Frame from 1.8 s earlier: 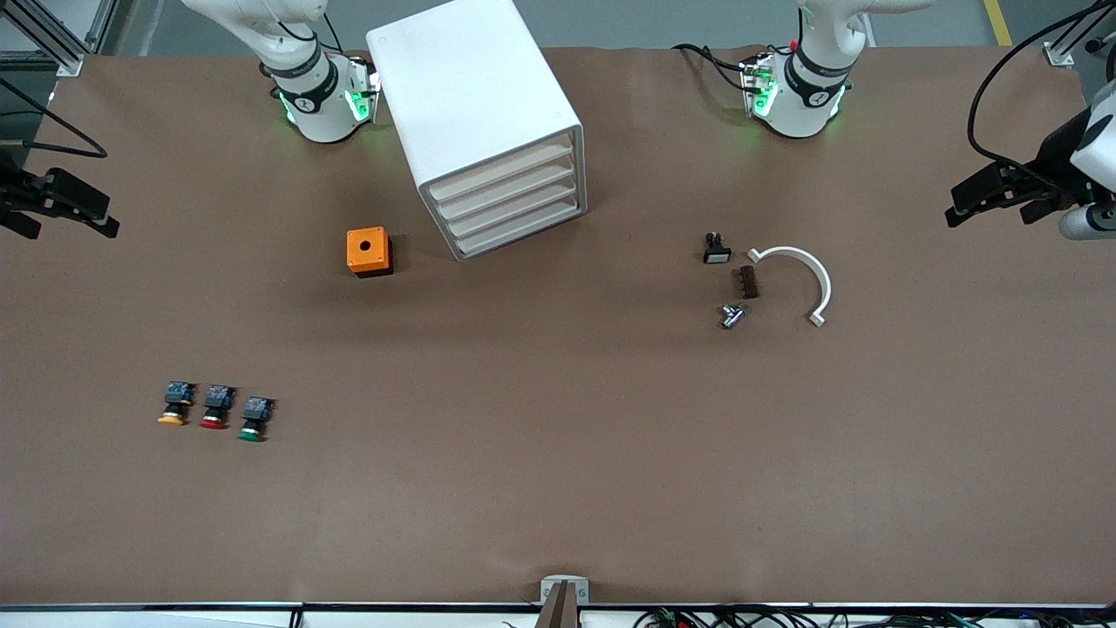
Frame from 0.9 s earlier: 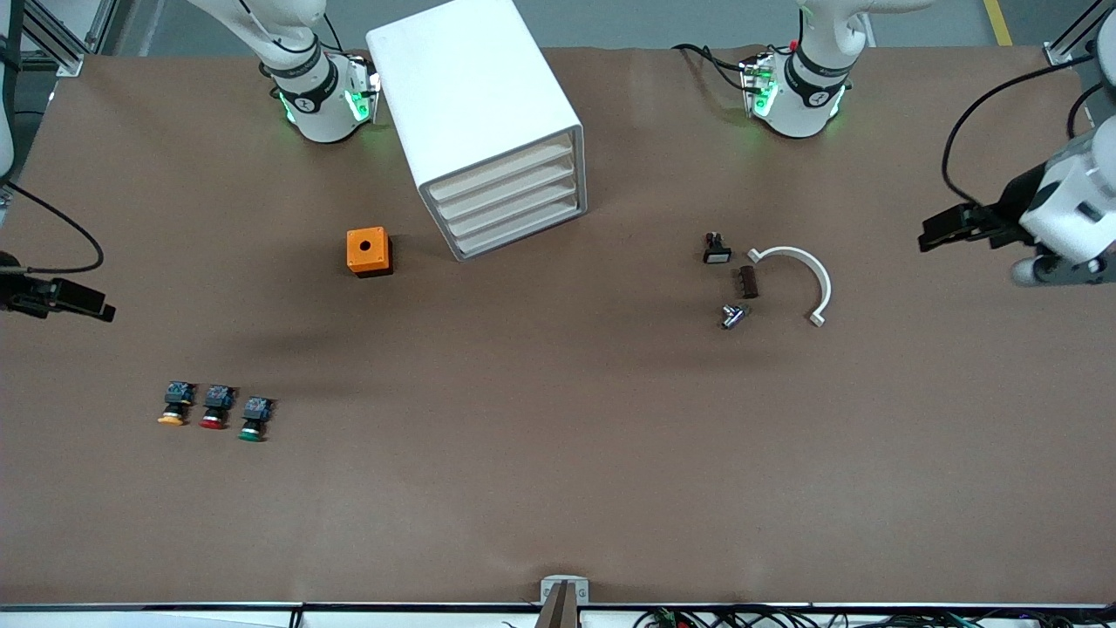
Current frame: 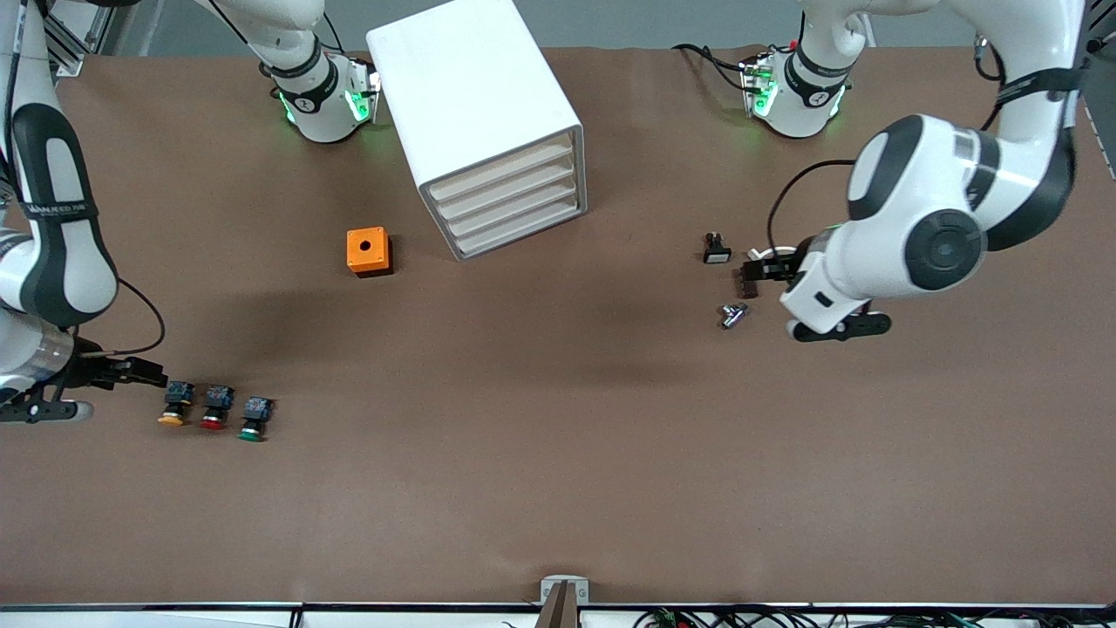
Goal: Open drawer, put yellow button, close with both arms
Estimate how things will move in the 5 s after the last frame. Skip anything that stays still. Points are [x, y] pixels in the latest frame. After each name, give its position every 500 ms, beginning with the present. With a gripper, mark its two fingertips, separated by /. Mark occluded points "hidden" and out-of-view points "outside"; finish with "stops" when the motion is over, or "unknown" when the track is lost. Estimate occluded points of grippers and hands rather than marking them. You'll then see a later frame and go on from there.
yellow push button: [176, 403] [176, 403] [176, 403] [176, 403] [175, 403] [161, 407] [145, 401] [128, 386] [130, 370] [150, 355] [193, 332]
white drawer: [473, 98] [473, 98] [473, 98] [473, 98] [473, 98] [473, 98] [473, 98] [473, 98] [479, 113] [491, 140] [504, 167]
robot's left gripper: [756, 271]/[812, 265] [670, 263]/[717, 237] [614, 263]/[643, 218] [581, 252]/[594, 206] [566, 230]/[569, 194] [539, 185]/[541, 163] [532, 165]/[533, 146] [525, 151]/[526, 140] [527, 153]/[527, 146] [542, 186]/[543, 180] [560, 220]/[560, 213]
robot's right gripper: [110, 384]/[160, 382] [126, 397]/[173, 394] [148, 394]/[193, 391] [169, 394]/[189, 393] [168, 394]/[188, 393] [159, 395]/[179, 393] [138, 394]/[160, 391] [117, 370]/[140, 367] [116, 353]/[140, 349] [139, 337]/[164, 334] [189, 311]/[215, 311]

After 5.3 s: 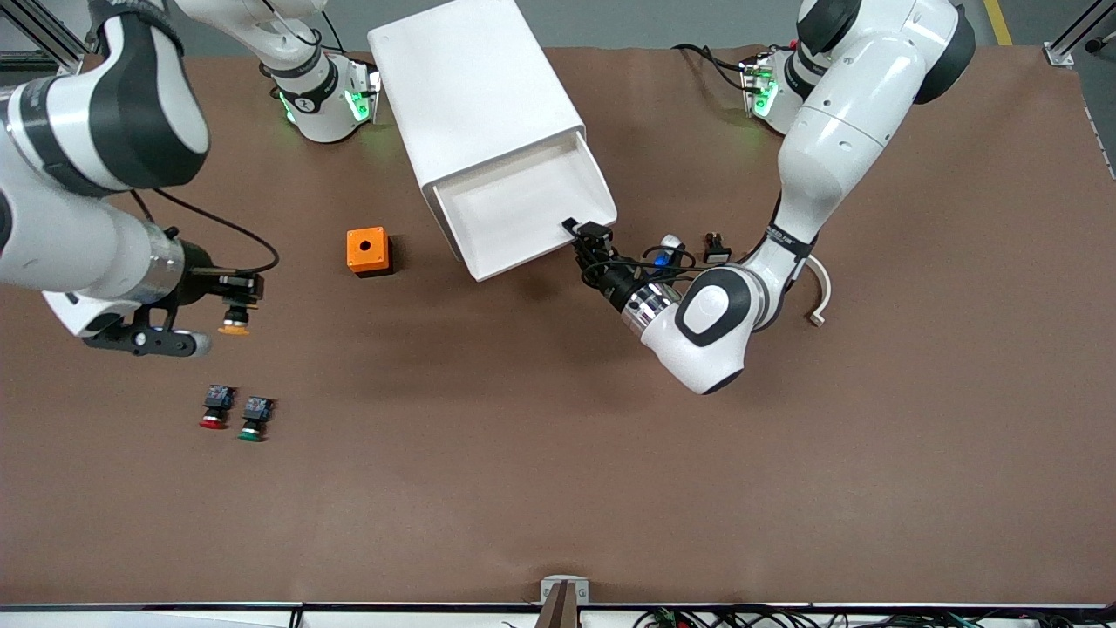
yellow push button: [237, 314] [303, 287] [371, 269] [439, 246] [486, 227] [522, 212] [531, 216] stops
robot's left gripper: [565, 228]/[565, 221] [569, 249]/[572, 224] [570, 268]/[591, 225] [582, 274]/[618, 230] [619, 296]/[662, 261] [615, 316]/[662, 288] [611, 330]/[657, 299] [603, 328]/[645, 293] [587, 316]/[631, 283] [575, 302]/[619, 272] [559, 291]/[604, 264]
robot's right gripper: [232, 289]/[259, 291] [304, 259]/[328, 270] [380, 246]/[401, 262] [444, 227]/[461, 245] [503, 210]/[517, 228] [528, 200]/[541, 218] [538, 204]/[550, 222] [538, 202]/[551, 220] [521, 200]/[545, 240] [443, 225]/[476, 268] [332, 233]/[385, 262]

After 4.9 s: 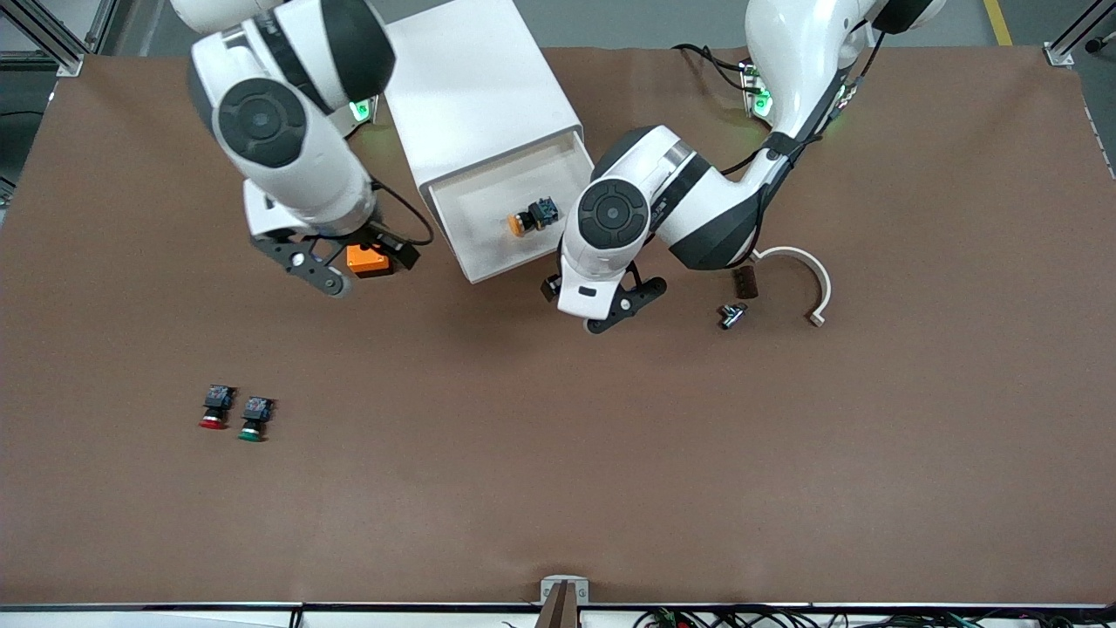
yellow push button: [532, 216] [532, 216] [529, 212] [512, 187] hidden hidden hidden hidden hidden hidden hidden
white drawer: [507, 180] [507, 180] [505, 175] [489, 147] [475, 107] [473, 98] stops
robot's left gripper: [561, 289]/[606, 261] [545, 289]/[592, 268] [527, 267]/[575, 249] [506, 239]/[553, 221] [489, 204]/[536, 188] [485, 195]/[529, 177] [484, 193]/[528, 174] [489, 208]/[534, 188] [539, 246]/[591, 231] [673, 220]/[731, 223] [808, 205]/[866, 216]
robot's right gripper: [354, 227]/[404, 259] [239, 267]/[297, 284] [119, 277]/[180, 282] [58, 257]/[124, 261] [32, 249]/[103, 249] [28, 248]/[101, 247] [36, 233]/[108, 232] [30, 240]/[103, 239] [28, 240]/[101, 239] [19, 238]/[94, 238] [20, 236]/[94, 235]

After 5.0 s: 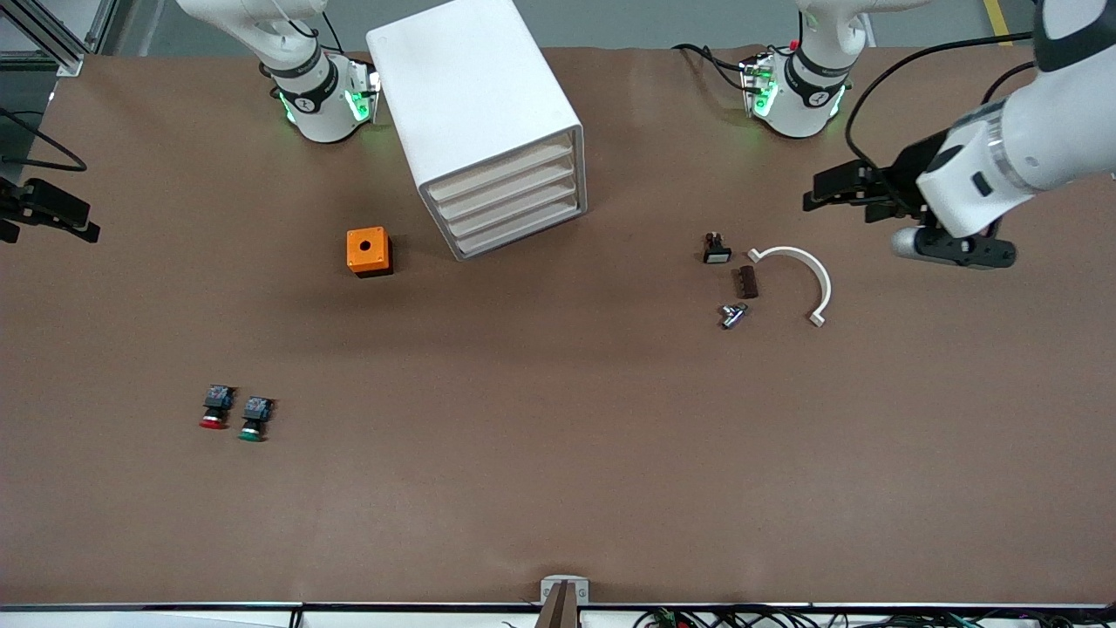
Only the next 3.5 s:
robot's left gripper: [802, 205]/[860, 215] [849, 201]/[907, 204] [890, 205]/[955, 205] [941, 196]/[1007, 197] [932, 205]/[998, 207] [932, 217]/[1000, 220] [946, 217]/[1015, 220] [944, 216]/[1015, 219]

